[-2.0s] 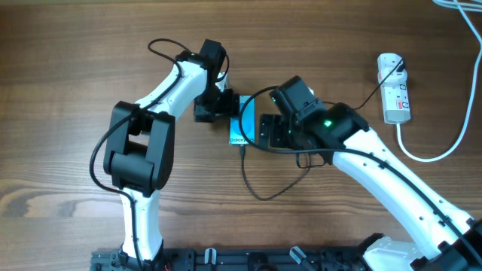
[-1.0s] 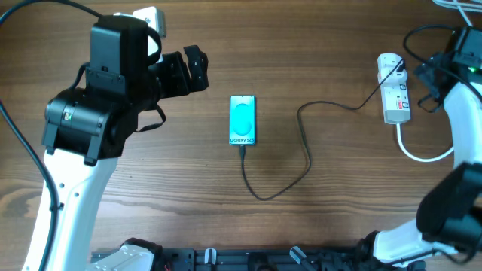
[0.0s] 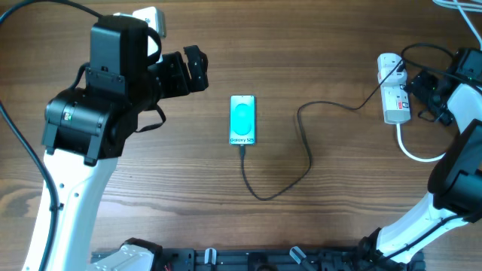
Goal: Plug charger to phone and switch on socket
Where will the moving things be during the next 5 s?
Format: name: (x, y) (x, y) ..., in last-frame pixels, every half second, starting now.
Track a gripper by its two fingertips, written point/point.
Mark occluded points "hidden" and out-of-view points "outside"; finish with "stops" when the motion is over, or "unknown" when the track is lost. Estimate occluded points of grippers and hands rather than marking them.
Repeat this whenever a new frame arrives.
robot's right gripper: (413, 89)/(441, 111) (415, 85)/(443, 106) (406, 86)/(433, 107) (405, 86)/(431, 107) (403, 87)/(428, 108) (406, 93)/(432, 117) (405, 107)/(434, 136) (400, 128)/(420, 162) (389, 131)/(409, 165) (387, 126)/(409, 159) (387, 138)/(413, 161)

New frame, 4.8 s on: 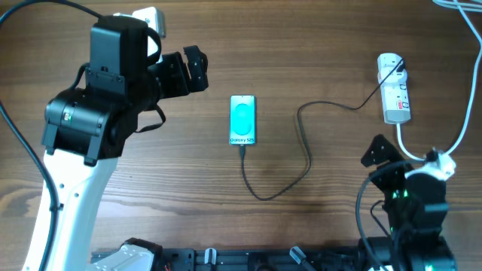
robot's left gripper: (160, 67)/(205, 60) (160, 67)/(205, 60) (160, 67)/(205, 60) (160, 67)/(205, 60) (160, 67)/(205, 60) (160, 67)/(205, 60) (160, 67)/(205, 60) (160, 67)/(205, 60) (160, 67)/(205, 60) (150, 81)/(196, 74) (137, 118)/(182, 115)
robot's right gripper: (378, 136)/(403, 161) (372, 130)/(411, 139) (361, 133)/(399, 137) (356, 132)/(395, 135) (350, 136)/(390, 138) (346, 139)/(388, 136) stops

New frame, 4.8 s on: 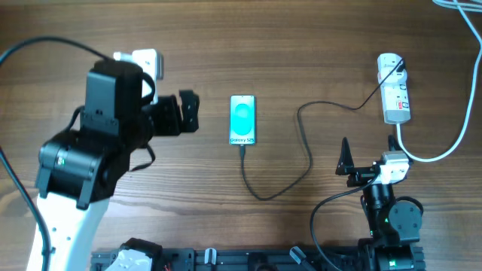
robot's left gripper: (152, 100)/(197, 99) (133, 125)/(178, 128) (142, 140)/(183, 145) (138, 141)/(178, 146) (140, 136)/(180, 142) (138, 143)/(175, 145) (132, 143)/(171, 144) (131, 142)/(171, 145) (123, 144)/(164, 143) stops

